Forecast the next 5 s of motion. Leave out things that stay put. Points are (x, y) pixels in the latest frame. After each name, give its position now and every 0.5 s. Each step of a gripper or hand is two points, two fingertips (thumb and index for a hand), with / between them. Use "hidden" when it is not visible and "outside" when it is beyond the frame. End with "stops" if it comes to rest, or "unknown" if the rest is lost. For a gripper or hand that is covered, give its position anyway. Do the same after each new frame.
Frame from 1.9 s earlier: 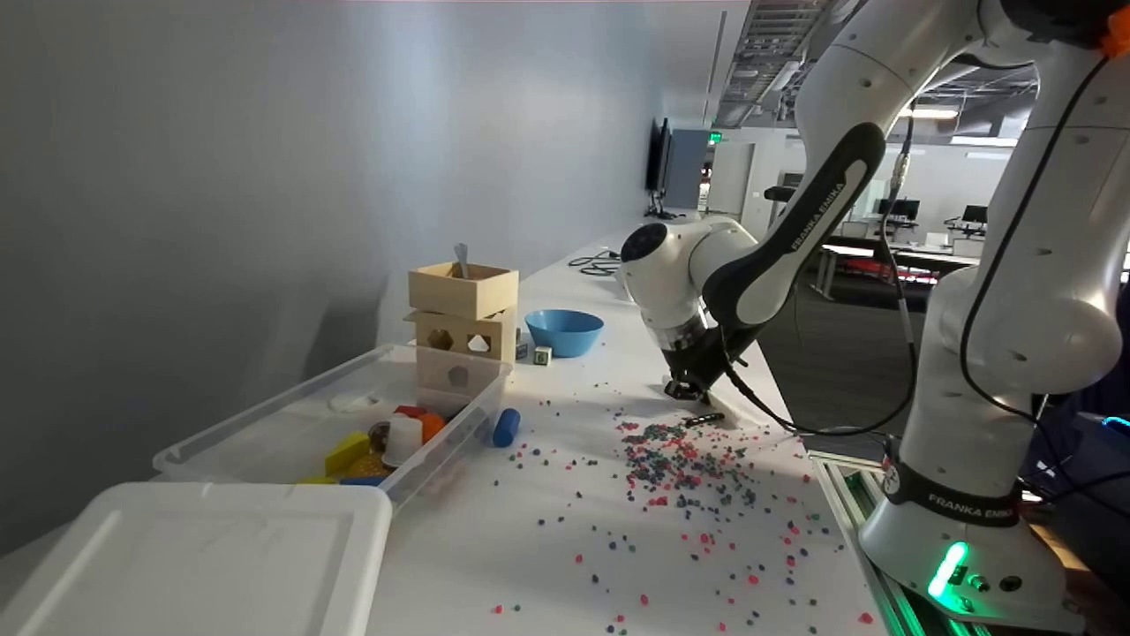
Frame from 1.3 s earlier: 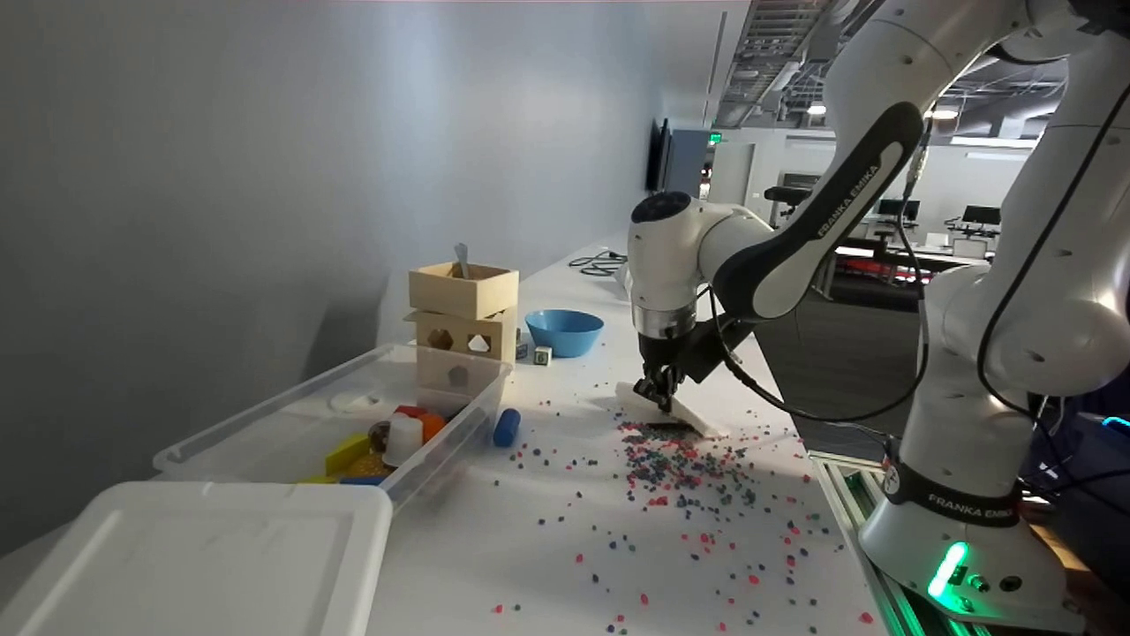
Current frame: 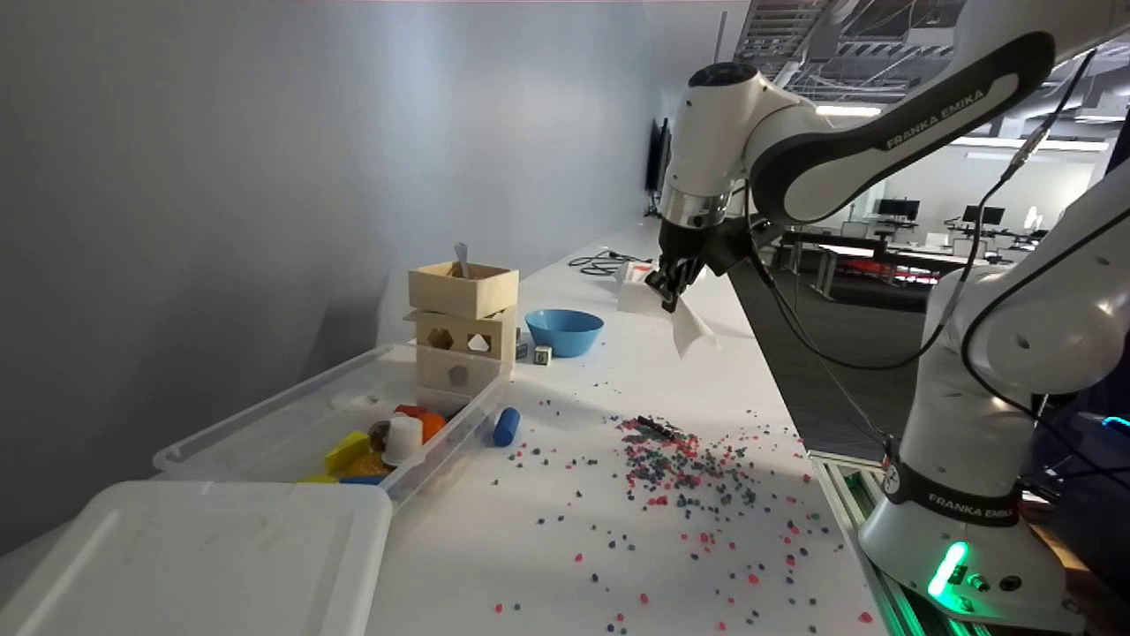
white paper towel: (669, 314) (670, 311) (671, 313) (671, 313) (671, 313) (670, 314) (663, 327) (652, 354) (653, 359) (671, 393) (687, 425)
operator's hand holding a controller: outside outside outside outside outside outside outside outside (855, 306)/(844, 318) (894, 332)/(887, 346) (869, 360)/(859, 373)
gripper: (668, 307)/(667, 307) (668, 306)/(667, 306) (668, 306)/(667, 307) (668, 306)/(667, 307) (668, 306)/(667, 307) (668, 306)/(667, 307) (658, 321)/(658, 321) (642, 349)/(641, 349) (642, 352)/(642, 352) (657, 382)/(657, 382) (678, 415)/(679, 416)

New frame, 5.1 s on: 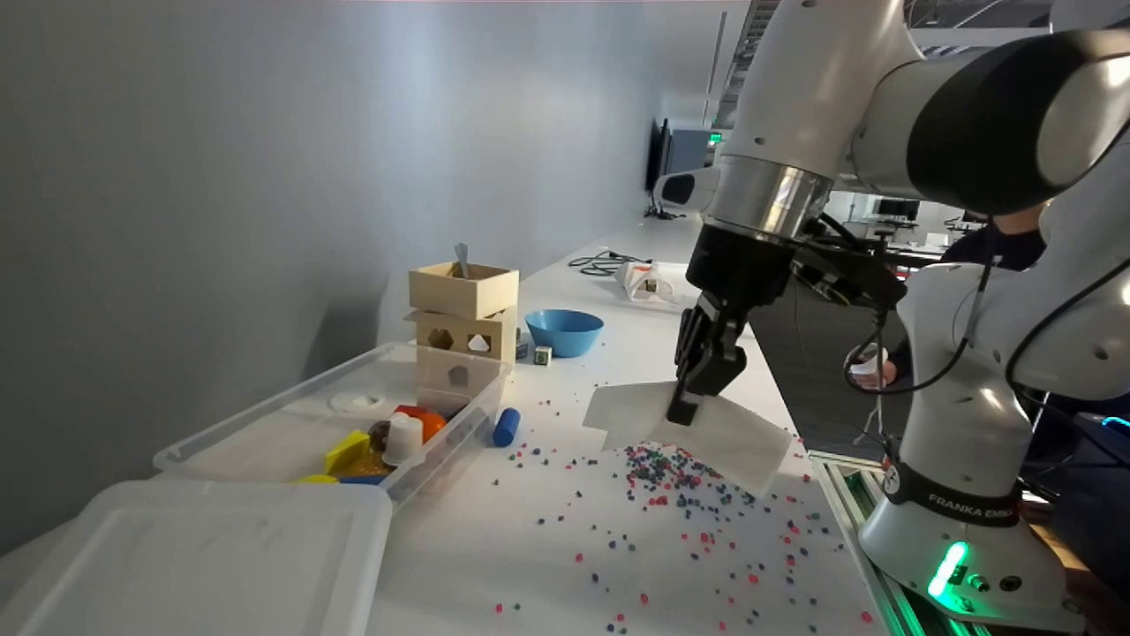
white paper towel: (689, 429) (646, 416) (632, 399) (634, 391) (636, 383) (711, 374) (742, 356) (666, 335) (584, 401) (603, 490) (628, 557)
operator's hand holding a controller: (865, 364)/(855, 376) (839, 337)/(831, 351) (846, 324)/(838, 338) (864, 312)/(856, 325) (883, 300)/(874, 313) (881, 288)/(870, 298) (873, 304)/(862, 315) (876, 344)/(863, 358) (881, 349)/(868, 363) (862, 334)/(851, 348) (861, 351)/(851, 363)
gripper: (675, 416)/(676, 417) (633, 406)/(633, 407) (603, 390)/(602, 390) (605, 393)/(605, 394) (625, 375)/(624, 376) (701, 359)/(701, 360) (757, 358)/(756, 359) (648, 295)/(648, 296) (557, 389)/(557, 390) (576, 444)/(575, 445) (617, 538)/(617, 540)

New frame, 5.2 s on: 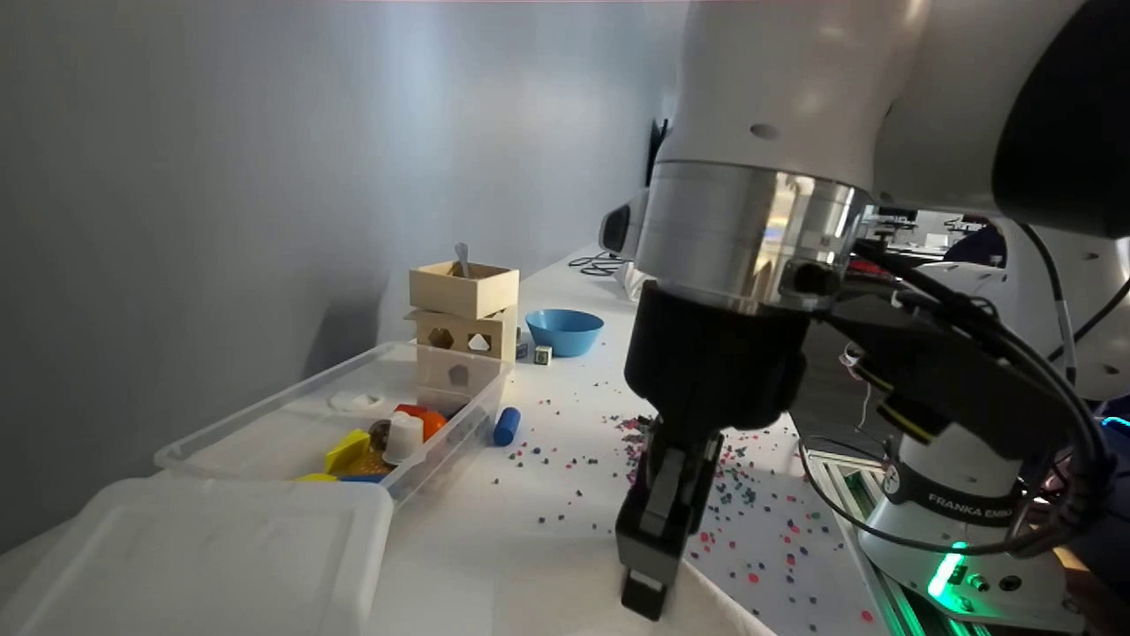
white paper towel: (644, 606) (600, 631) hidden hidden hidden (654, 597) (644, 537) (641, 514) (638, 490) (639, 468) (651, 430)
operator's hand holding a controller: (858, 357)/(849, 367) outside outside outside outside outside outside outside outside outside (862, 263)/(851, 273)
gripper: (638, 595)/(637, 597) outside outside outside outside (642, 587)/(641, 588) (633, 530)/(632, 531) (631, 497)/(631, 498) (626, 467)/(626, 468) (635, 465)/(635, 466) (651, 422)/(650, 423)

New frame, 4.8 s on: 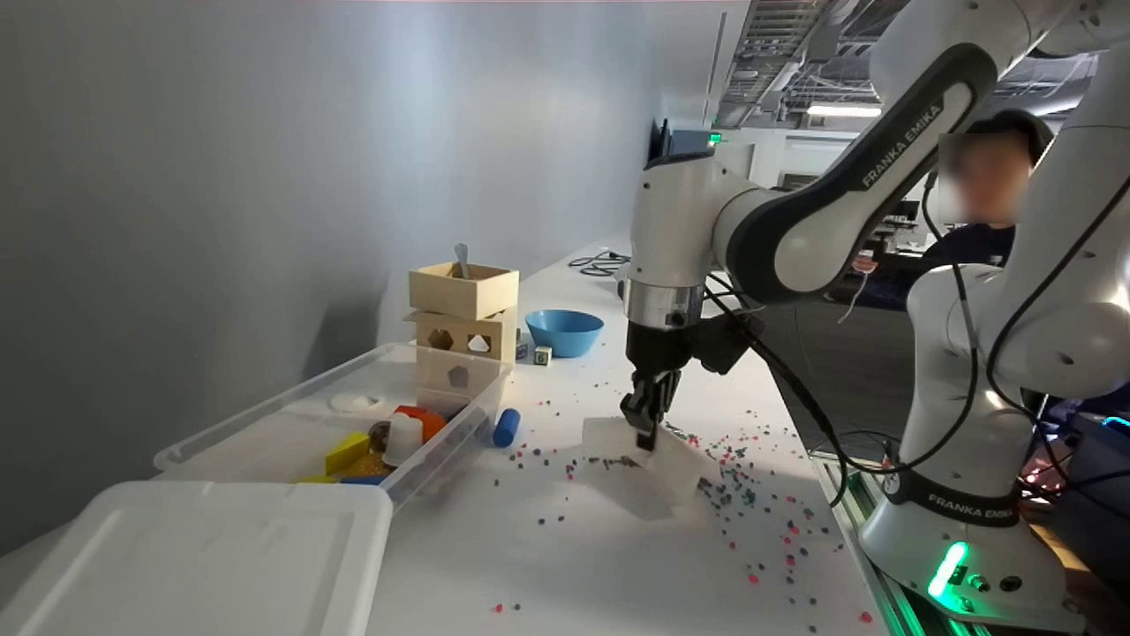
white paper towel: (648, 456) (657, 408) (631, 430) (591, 454) (550, 474) (512, 494) (508, 506) (505, 519) (517, 522) (563, 513) (609, 505)
operator's hand holding a controller: (863, 258)/(855, 267) (862, 287)/(850, 300) (868, 300)/(856, 314) (867, 320)/(854, 334) (862, 345)/(848, 359) (858, 367)/(842, 381) (861, 358)/(847, 371) (864, 348)/(852, 361) (869, 336)/(859, 349) (878, 326)/(868, 338) (891, 314)/(882, 325)
gripper: (645, 444)/(644, 445) (654, 399)/(654, 400) (635, 430)/(634, 430) (618, 434)/(617, 434) (555, 435)/(554, 435) (510, 482)/(508, 482) (476, 509)/(475, 509) (487, 514)/(486, 514) (516, 506)/(515, 506) (565, 492)/(563, 492) (612, 488)/(611, 488)

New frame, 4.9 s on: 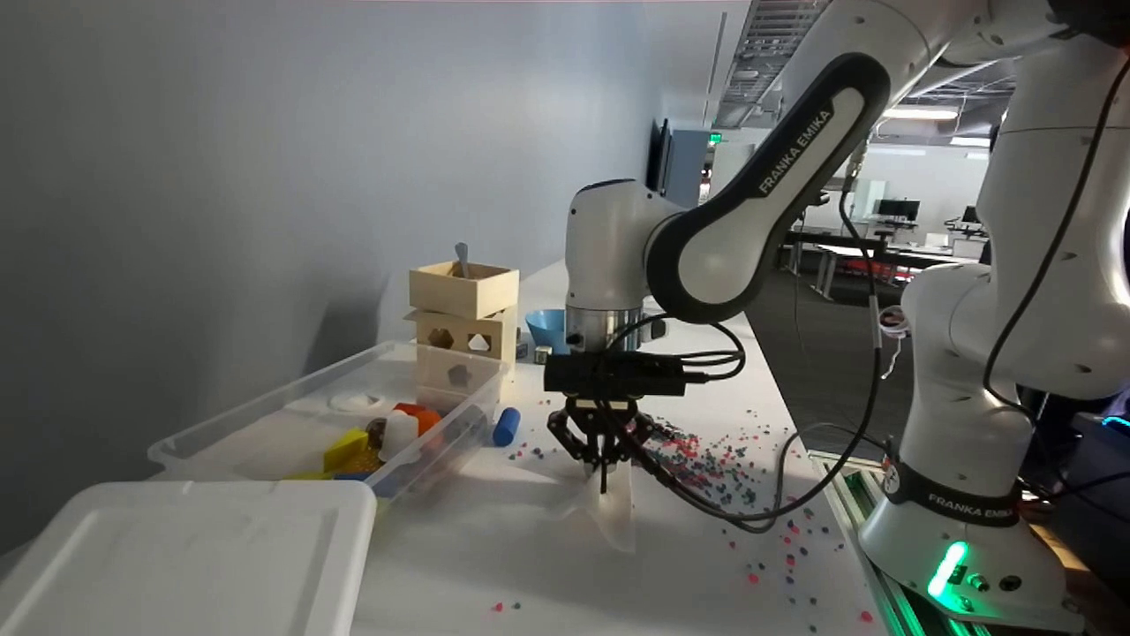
white paper towel: (599, 505) (638, 505) (632, 463) (602, 404) (574, 390) (551, 412) (518, 403) (509, 420) (510, 452) (537, 466) (581, 468)
operator's hand holding a controller: (893, 320)/(885, 330) (884, 299)/(874, 311) (871, 283)/(858, 295) (856, 273)/(841, 285) (856, 316)/(844, 328) (881, 336)/(868, 350) (874, 361)/(861, 372) (875, 369)/(863, 381) (872, 365)/(859, 376) (879, 353)/(867, 364) (893, 336)/(881, 347)
gripper: (599, 487)/(597, 487) (644, 489)/(643, 489) (646, 461)/(644, 461) (615, 392)/(614, 392) (580, 372)/(579, 372) (573, 399)/(572, 398) (531, 388)/(530, 387) (522, 405)/(521, 404) (521, 432)/(520, 431) (526, 450)/(526, 449) (550, 453)/(549, 452)

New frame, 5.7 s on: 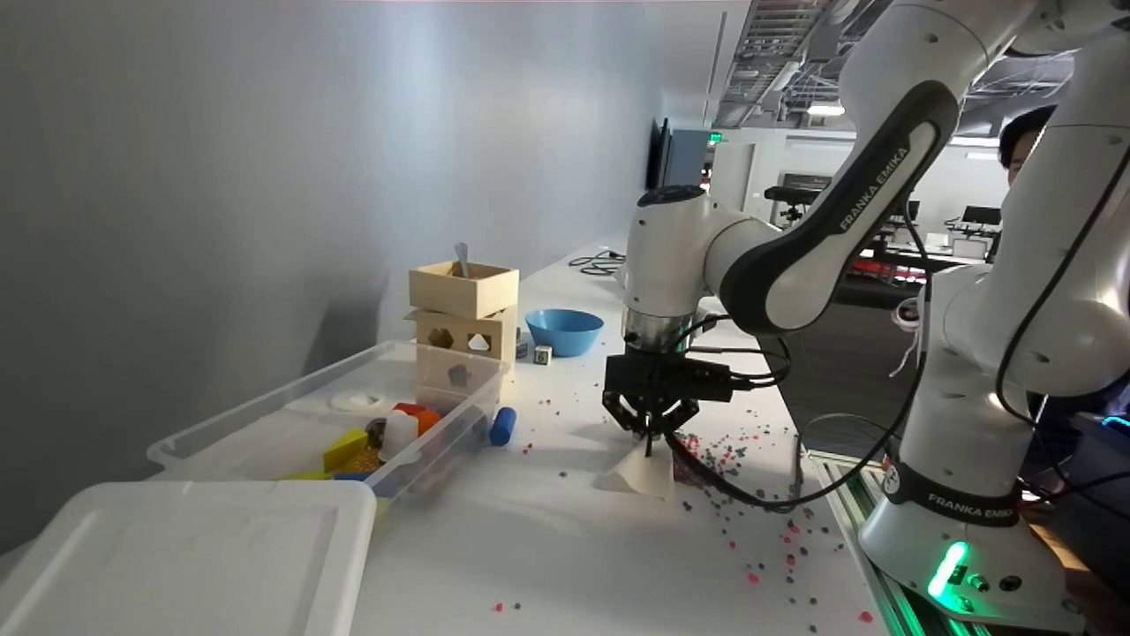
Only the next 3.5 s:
white paper towel: (639, 470) (596, 421) (607, 329) (639, 280) (658, 318) (666, 357) (663, 375) (661, 393)
operator's hand holding a controller: (911, 313)/(900, 323) (906, 276)/(894, 288) (915, 230)/(900, 244) (878, 255)/(865, 267) (839, 282)/(831, 292) outside outside outside
gripper: (643, 450)/(642, 450) (609, 406)/(608, 405) (621, 318)/(620, 317) (652, 264)/(651, 263) (665, 308)/(664, 307) (666, 370)/(658, 364) (656, 316)/(632, 296) (666, 311)/(638, 286)

